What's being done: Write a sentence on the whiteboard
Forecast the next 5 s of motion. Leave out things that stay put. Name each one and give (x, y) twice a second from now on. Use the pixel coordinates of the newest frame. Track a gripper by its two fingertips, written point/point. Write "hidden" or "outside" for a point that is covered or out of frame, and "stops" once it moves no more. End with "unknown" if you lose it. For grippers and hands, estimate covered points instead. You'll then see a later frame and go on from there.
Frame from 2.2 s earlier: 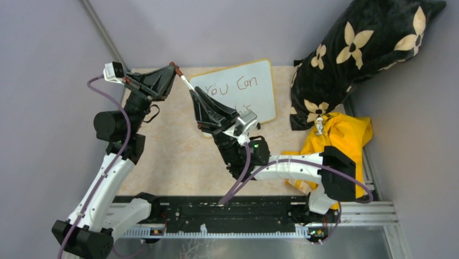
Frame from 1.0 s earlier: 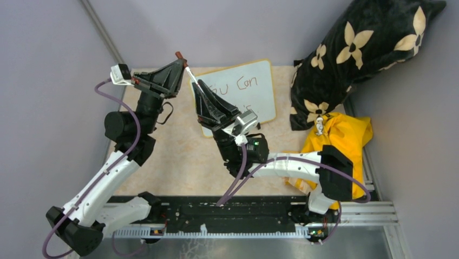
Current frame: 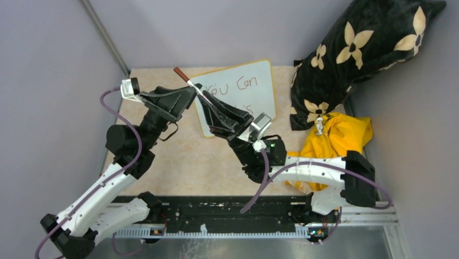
white marker with red cap: (195, 88) (200, 97) (202, 99) (204, 97) (203, 95) (202, 92) (200, 91) (202, 93) (200, 99) (196, 105) (193, 112)
robot's left gripper: (200, 84)/(194, 87) (196, 78)/(192, 83) (197, 77)/(195, 80) (192, 78)/(190, 80) (199, 77)/(199, 77) (196, 72)/(195, 72) (203, 88)/(200, 89) (201, 88)/(200, 89) (204, 88)/(203, 89) (203, 92)/(203, 92) (194, 102)/(194, 102)
robot's right gripper: (201, 93)/(203, 91) (209, 102)/(210, 100) (211, 103)/(212, 101) (213, 102)/(214, 100) (214, 100)/(216, 98) (209, 94)/(211, 92) (205, 94)/(206, 93) (209, 97)/(211, 95) (208, 99)/(209, 98) (207, 109)/(214, 103) (225, 124)/(239, 112)

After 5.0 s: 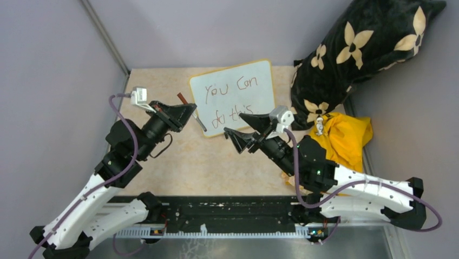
white marker with red cap: (193, 112) (200, 131) (207, 144) (214, 147) (223, 156) (232, 165) (235, 164) stops
robot's left gripper: (194, 104)/(194, 104) (208, 133)/(208, 133) (210, 137)/(210, 137) (203, 134)/(214, 138) (175, 125)/(194, 126) (169, 131)/(189, 131) stops
robot's right gripper: (225, 125)/(239, 113) (207, 149)/(216, 138) (203, 150)/(207, 146) (211, 149)/(211, 149) (225, 162)/(225, 162) (235, 167)/(236, 167) (239, 167)/(239, 167) (237, 167)/(239, 166) stops

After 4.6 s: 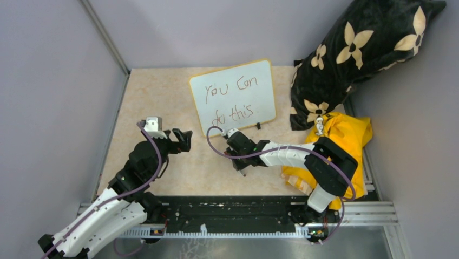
robot's left gripper: (171, 131)/(191, 131) (171, 131)/(191, 131) (190, 137)/(205, 139) (214, 144)/(224, 147) (222, 145)/(225, 146) (224, 146)/(227, 147) (196, 128)/(210, 130) (177, 130)/(196, 132) (176, 131)/(195, 132) (175, 132)/(194, 133) (168, 137)/(185, 127)
robot's right gripper: (235, 165)/(238, 164) (236, 164)/(236, 164) (240, 165)/(240, 165) (231, 158)/(231, 158) (230, 160)/(230, 159) (230, 160)/(230, 160) (233, 157)/(234, 157) (242, 169)/(243, 168) (242, 167)/(243, 167) (238, 168)/(247, 163) (240, 144)/(260, 139)

